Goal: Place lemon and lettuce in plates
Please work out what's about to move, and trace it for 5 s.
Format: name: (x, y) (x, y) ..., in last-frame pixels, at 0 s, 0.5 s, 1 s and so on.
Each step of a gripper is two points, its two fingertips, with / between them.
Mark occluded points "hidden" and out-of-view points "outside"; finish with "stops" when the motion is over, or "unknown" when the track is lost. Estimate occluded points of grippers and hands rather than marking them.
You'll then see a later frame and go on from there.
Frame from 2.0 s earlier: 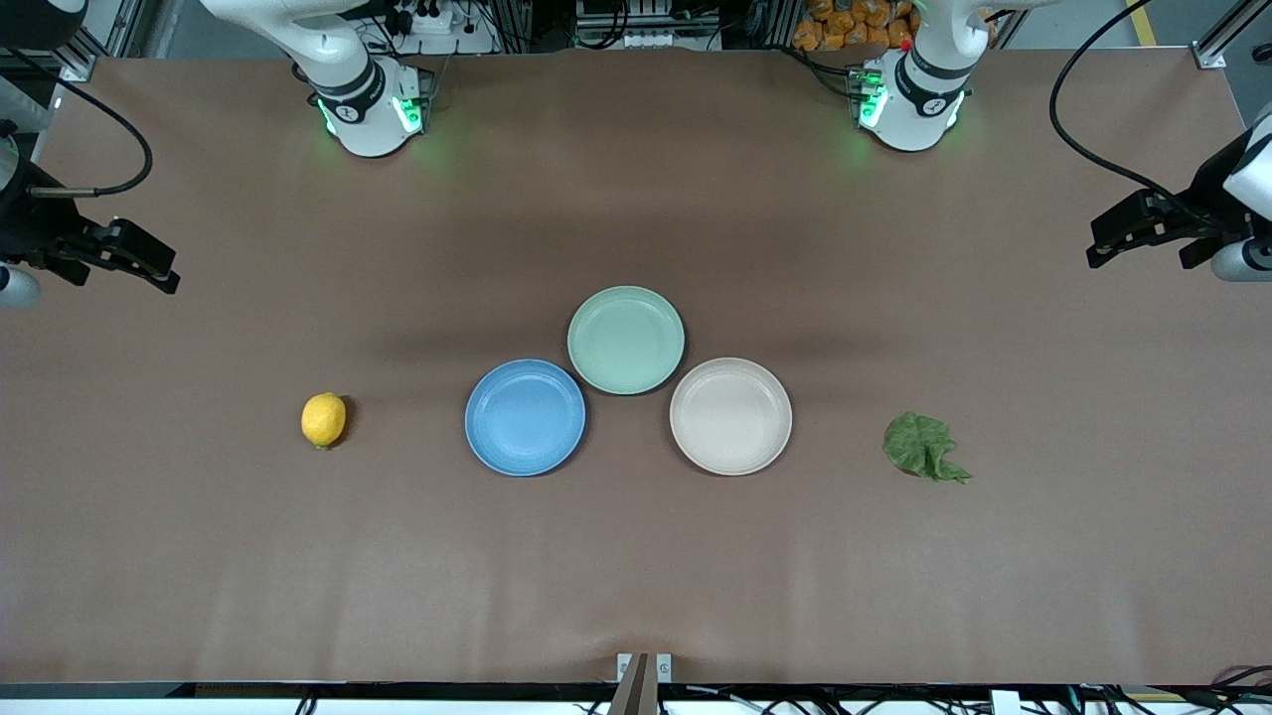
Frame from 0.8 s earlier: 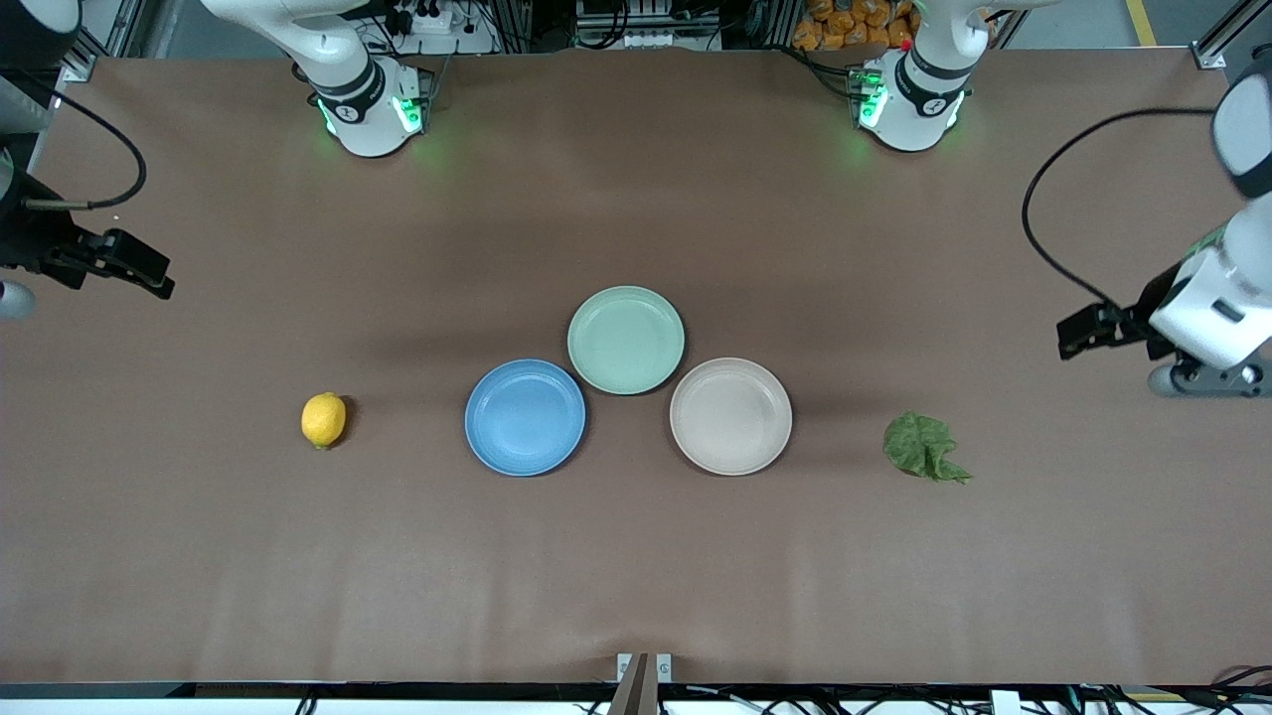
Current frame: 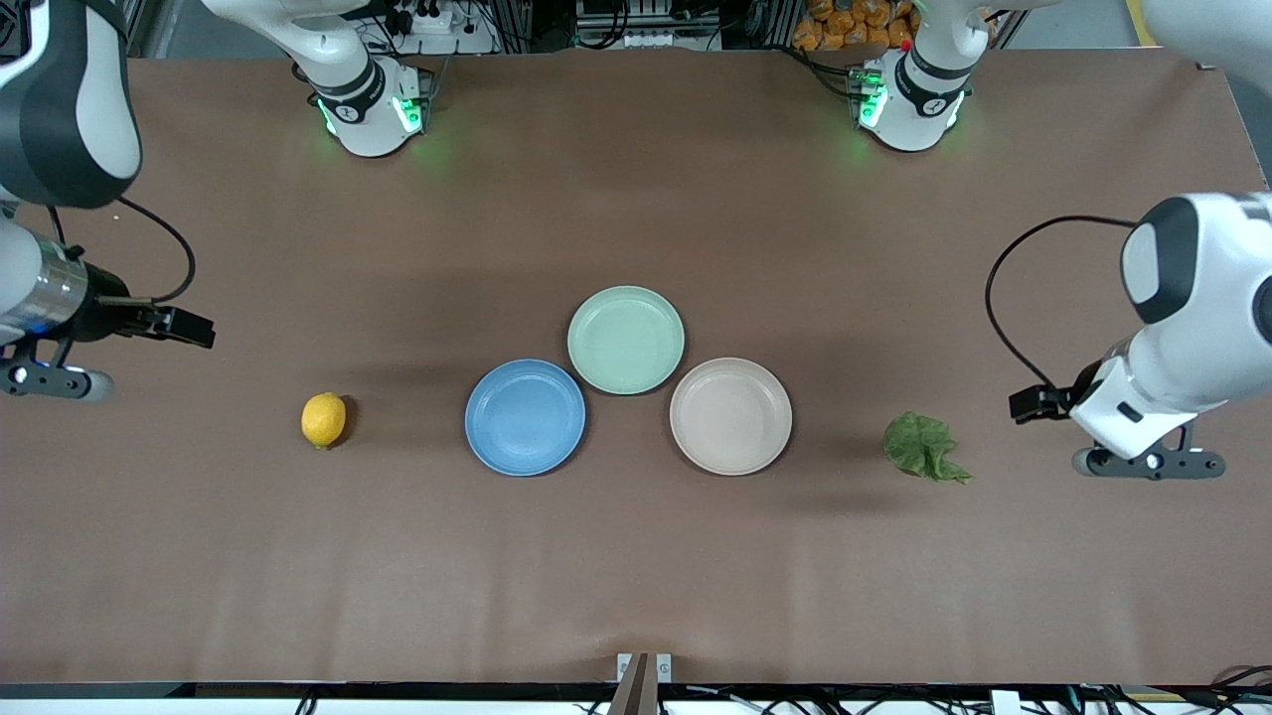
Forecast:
yellow lemon: (324, 419) (324, 419) (324, 419) (324, 419) (324, 419) (324, 419) (324, 419) (324, 419) (324, 419) (330, 419) (352, 417)
robot's left gripper: (1021, 418)/(1093, 419) (1011, 434)/(1081, 435) (969, 455)/(1033, 458) (941, 475)/(998, 476) (926, 472)/(981, 474) (914, 461)/(968, 463) (908, 457)/(961, 460) (905, 455)/(958, 458) (910, 455)/(945, 457) (926, 458)/(928, 458) (909, 454)/(911, 454)
robot's right gripper: (135, 329)/(208, 339) (152, 351)/(216, 363) (174, 369)/(234, 379) (208, 382)/(264, 391) (241, 401)/(295, 409) (261, 410)/(313, 417) (282, 418)/(333, 424) (293, 422)/(341, 427) (307, 423)/(338, 426) (307, 417)/(339, 420) (334, 422)/(367, 424)

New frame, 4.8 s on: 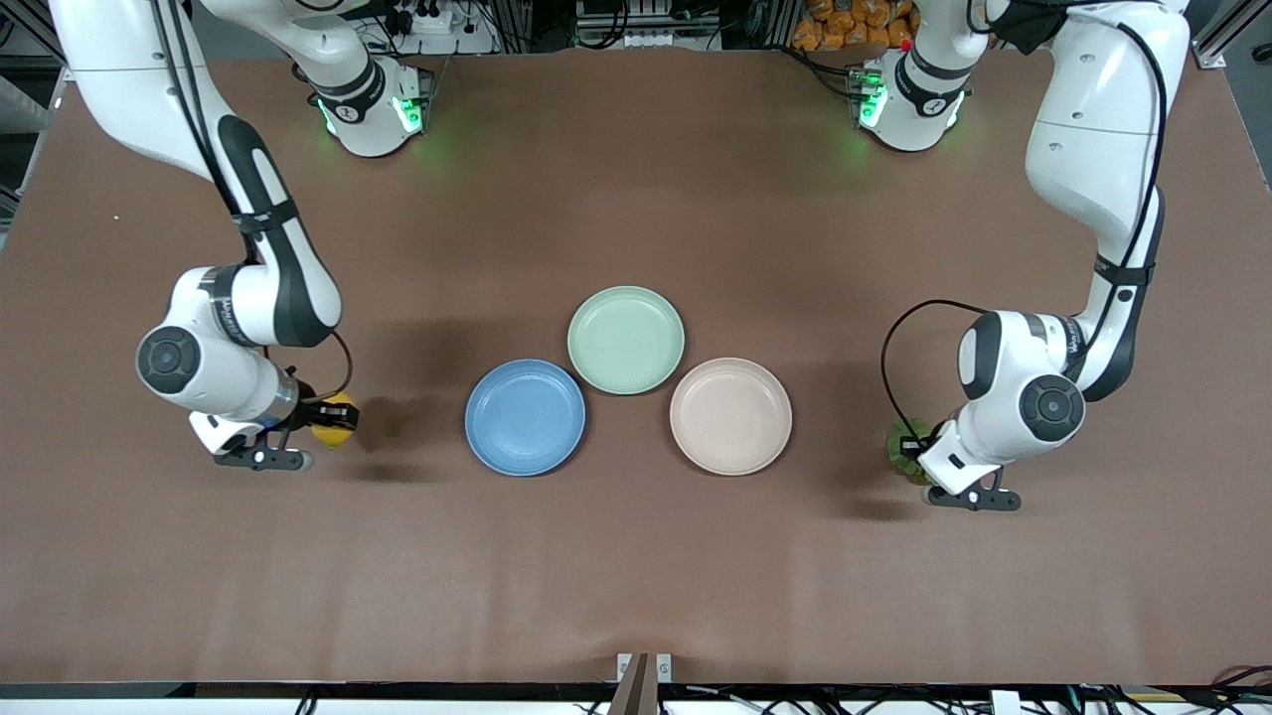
yellow lemon: (334, 419) (385, 413) (435, 408) (482, 404) (510, 406) (519, 402) stops
green lettuce leaf: (920, 449) (873, 430) (826, 410) (777, 393) (735, 388) stops
robot's left gripper: (918, 458)/(921, 459) (877, 443)/(879, 443) (834, 427)/(836, 426) (774, 402)/(777, 402) (731, 384)/(750, 381) (744, 407)/(797, 394) (815, 440)/(868, 426) (856, 432)/(910, 419) (897, 397)/(952, 385) (916, 355)/(971, 342) (917, 317)/(974, 306)
robot's right gripper: (318, 422)/(352, 424) (373, 420)/(407, 423) (430, 409)/(463, 410) (471, 408)/(504, 407) (496, 407)/(529, 407) (499, 404)/(539, 405) (484, 410)/(536, 413) (426, 404)/(482, 407) (343, 392)/(399, 397) (291, 388)/(347, 393) (244, 379)/(300, 388)

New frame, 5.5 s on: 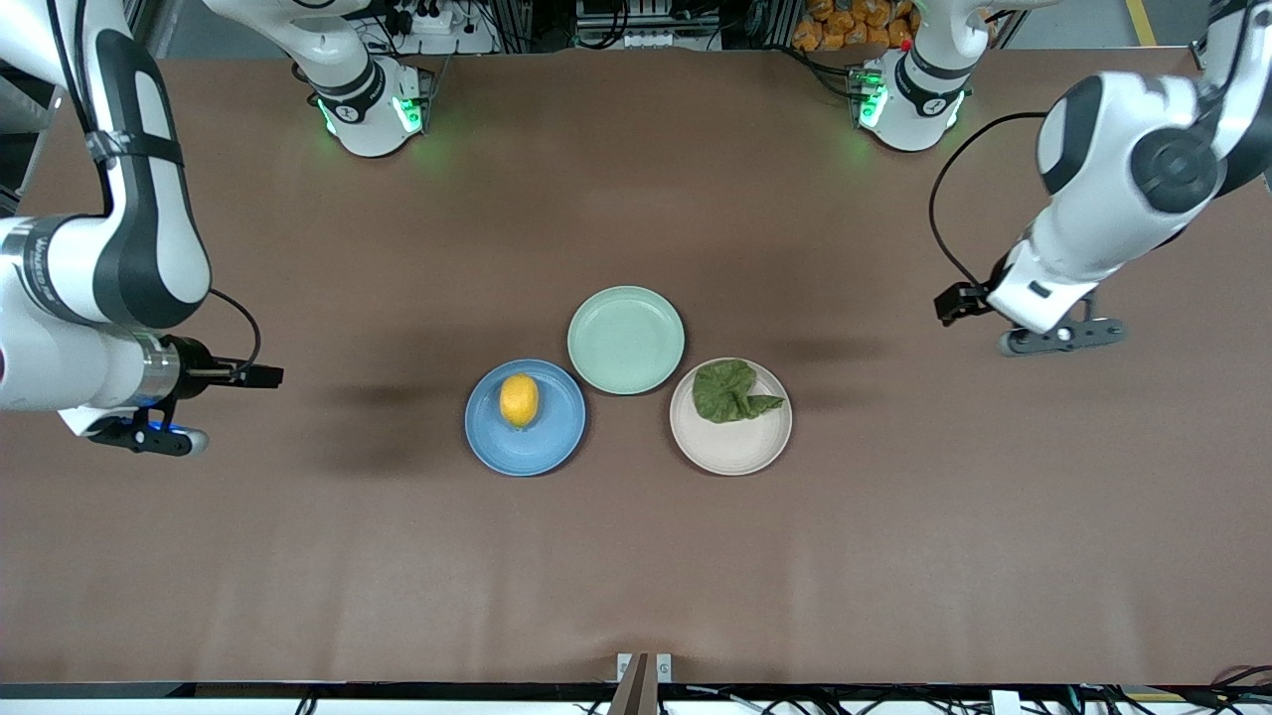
robot's left gripper: (946, 320)/(1009, 312) (986, 327)/(1058, 320) (1022, 276)/(1101, 272) (1046, 249)/(1130, 245) (1064, 257)/(1149, 256) (1059, 268)/(1144, 267) stops
robot's right gripper: (220, 366)/(278, 375) (202, 341)/(262, 351) (178, 312)/(239, 324) (150, 293)/(213, 306) (139, 285)/(203, 299) (116, 261)/(183, 275) (78, 235)/(150, 251) (64, 217)/(140, 232) (36, 211)/(114, 225) (13, 219)/(94, 233) (23, 258)/(104, 270)

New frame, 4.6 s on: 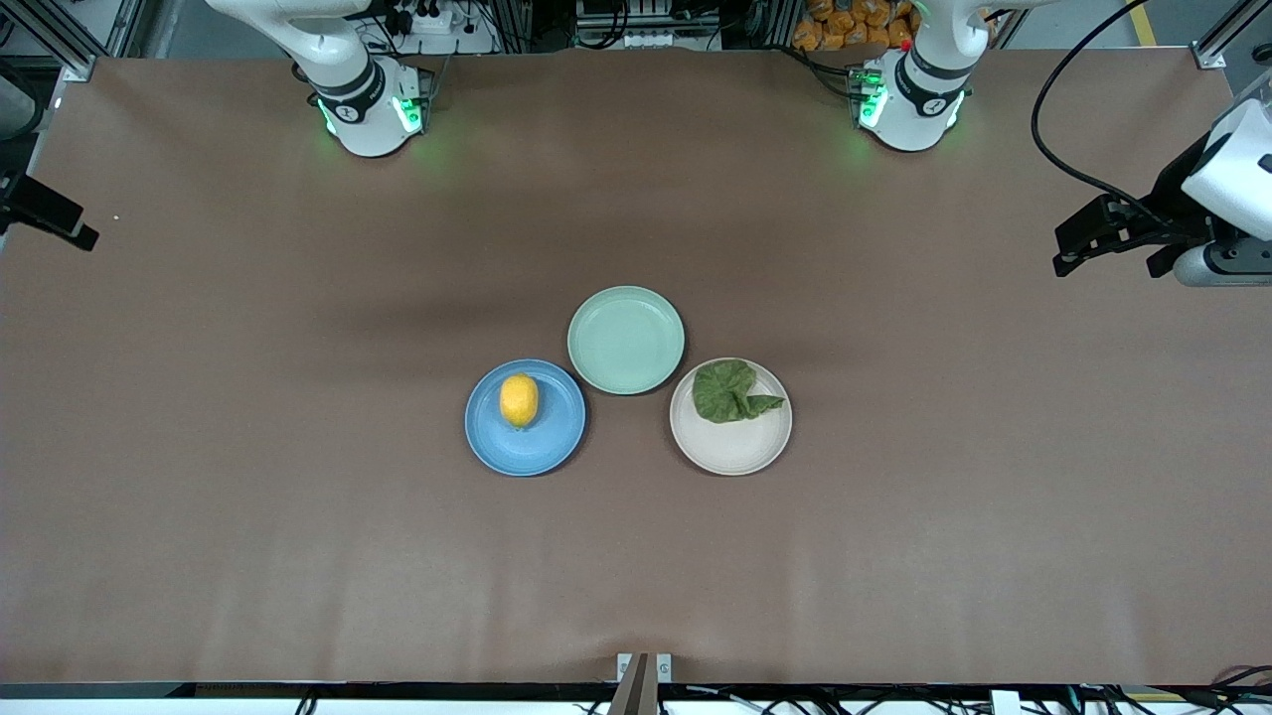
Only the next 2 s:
robot's right gripper: (11, 230)/(92, 243) (28, 262)/(108, 274) (38, 261)/(119, 272) stops

